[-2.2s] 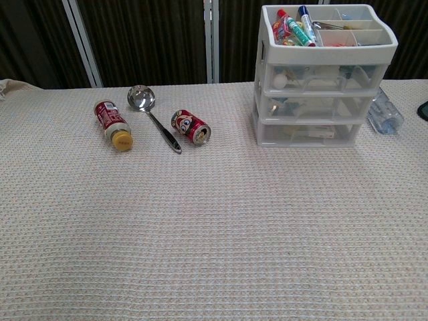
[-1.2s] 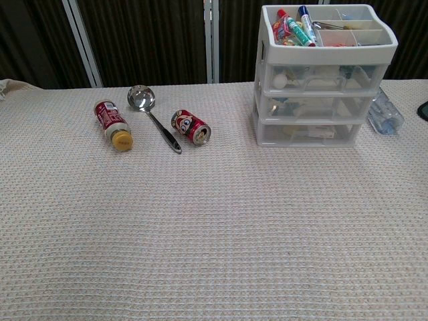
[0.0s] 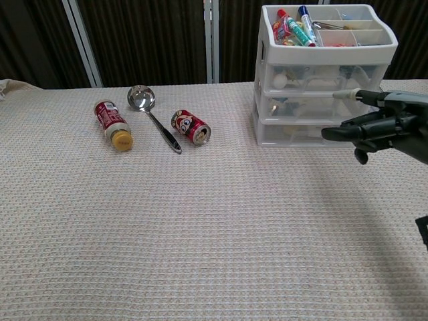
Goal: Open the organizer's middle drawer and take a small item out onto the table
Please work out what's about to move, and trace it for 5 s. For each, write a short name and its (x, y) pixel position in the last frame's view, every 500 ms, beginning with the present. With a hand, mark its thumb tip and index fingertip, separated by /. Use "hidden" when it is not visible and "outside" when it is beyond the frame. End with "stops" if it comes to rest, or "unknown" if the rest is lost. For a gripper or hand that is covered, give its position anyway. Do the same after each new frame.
clear plastic drawer: (321, 76) (321, 76) (321, 76) (321, 76) (321, 76) (320, 77) (318, 82) (320, 86) stops
small white drawstring pouch: (327, 72) (327, 72) (327, 72) (327, 72) (327, 72) (326, 73) (325, 78) (327, 83) stops
right robot hand: (323, 133)/(334, 95) (304, 131)/(319, 102) (297, 115)/(312, 90) (296, 112)/(309, 92) (297, 106)/(309, 87) (293, 103)/(303, 88) (290, 107)/(296, 93) (295, 119)/(298, 102) (308, 134)/(308, 100) (331, 129)/(327, 74) (350, 121)/(345, 69)

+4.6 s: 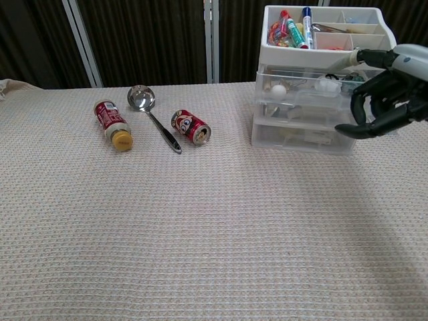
clear plastic drawer: (321, 88) (321, 88) (321, 93) (321, 99) (320, 108) (320, 113) (320, 110) (322, 108) stops
small white drawstring pouch: (328, 86) (328, 86) (328, 90) (329, 95) (328, 104) (328, 110) (328, 110) (326, 104) (325, 99) stops
right robot hand: (336, 128)/(331, 69) (354, 119)/(348, 69) (353, 121)/(350, 87) (353, 124)/(351, 102) (354, 135)/(349, 111) (356, 142)/(350, 118) (357, 137)/(353, 116) (356, 132)/(350, 109) (350, 114)/(341, 75) (336, 101)/(330, 63) (322, 89)/(320, 63)

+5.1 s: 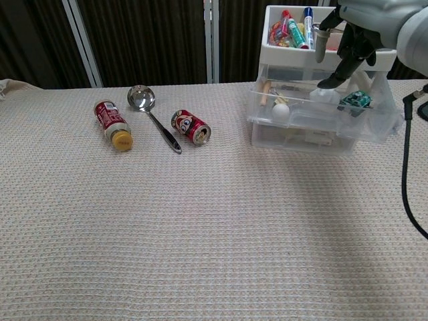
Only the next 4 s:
small white drawstring pouch: (325, 99) (325, 100) (328, 98) (329, 93) (326, 71) (327, 87) (319, 155) (288, 196) (270, 221)
right robot hand: (319, 85)/(319, 62) (322, 94)/(322, 79) (330, 100)/(329, 88) (331, 90)/(330, 82) (330, 66)/(329, 58) (333, 82)/(329, 73) (337, 145)/(326, 134) outside outside

